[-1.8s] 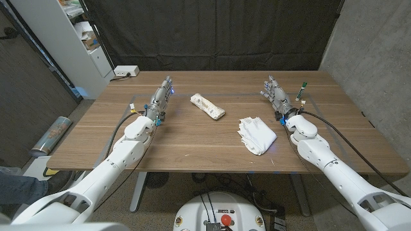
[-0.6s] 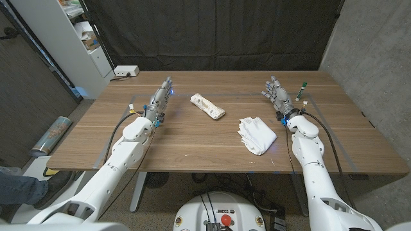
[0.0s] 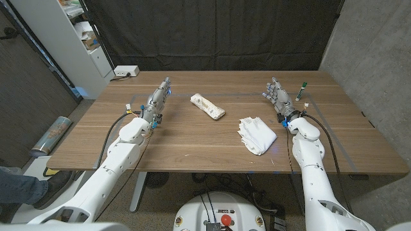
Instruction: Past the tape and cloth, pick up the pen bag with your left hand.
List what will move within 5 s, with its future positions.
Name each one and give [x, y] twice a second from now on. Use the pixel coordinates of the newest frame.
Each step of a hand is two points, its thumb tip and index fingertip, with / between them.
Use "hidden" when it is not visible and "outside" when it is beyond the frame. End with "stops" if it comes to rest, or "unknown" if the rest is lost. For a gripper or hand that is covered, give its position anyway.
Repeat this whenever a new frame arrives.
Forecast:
left robot hand: [168, 81]/[168, 78] [170, 79]/[170, 75] [172, 76]/[172, 72] [175, 73]/[175, 70] [181, 71]/[177, 68] [184, 72]/[179, 67] [187, 73]/[181, 66] [190, 73]/[185, 65] [195, 74]/[189, 65] [198, 77]/[192, 64] [200, 79]/[194, 63]

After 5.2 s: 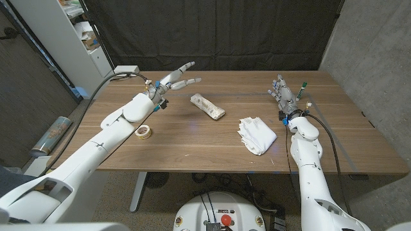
left robot hand: [201, 80]/[195, 63] [204, 83]/[197, 64] [205, 86]/[200, 65] [206, 89]/[202, 66] [206, 92]/[204, 67] [205, 95]/[205, 69] [202, 97]/[204, 72] [200, 99]/[204, 74] [199, 101]/[204, 76] [198, 102]/[204, 78] [198, 103]/[205, 81]

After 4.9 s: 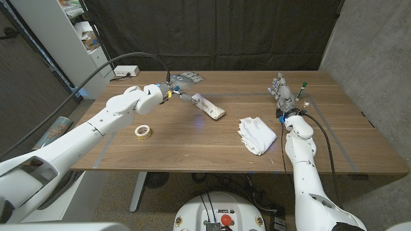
left robot hand: [198, 103]/[205, 80] [198, 105]/[207, 83] [198, 107]/[210, 85] [200, 110]/[211, 89] [201, 112]/[212, 91] [202, 114]/[213, 93] [204, 115]/[214, 95] [205, 116]/[216, 96] stops

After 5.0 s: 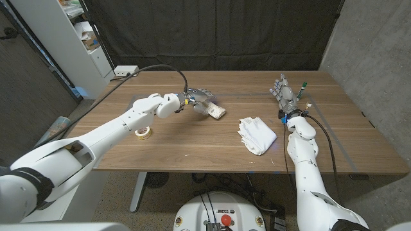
left robot hand: [208, 116]/[218, 98] [209, 116]/[218, 101] [209, 116]/[219, 102] [209, 116]/[219, 103] [210, 115]/[218, 103] [210, 112]/[217, 102] [211, 111]/[216, 101] [210, 110]/[215, 101] [210, 108]/[214, 101] stops

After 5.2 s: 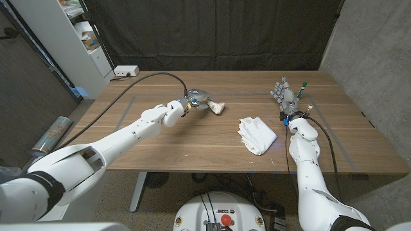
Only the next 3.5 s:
cream patterned pen bag: [207, 103] [206, 101] [205, 98] [205, 94] [206, 90] [206, 87] [207, 83] [207, 80]
left robot hand: [209, 106]/[211, 101] [208, 104]/[210, 99] [207, 102]/[209, 96] [207, 97]/[209, 92] [207, 94]/[210, 89] [208, 91]/[210, 85] [208, 87]/[211, 82] [207, 84]/[211, 78]

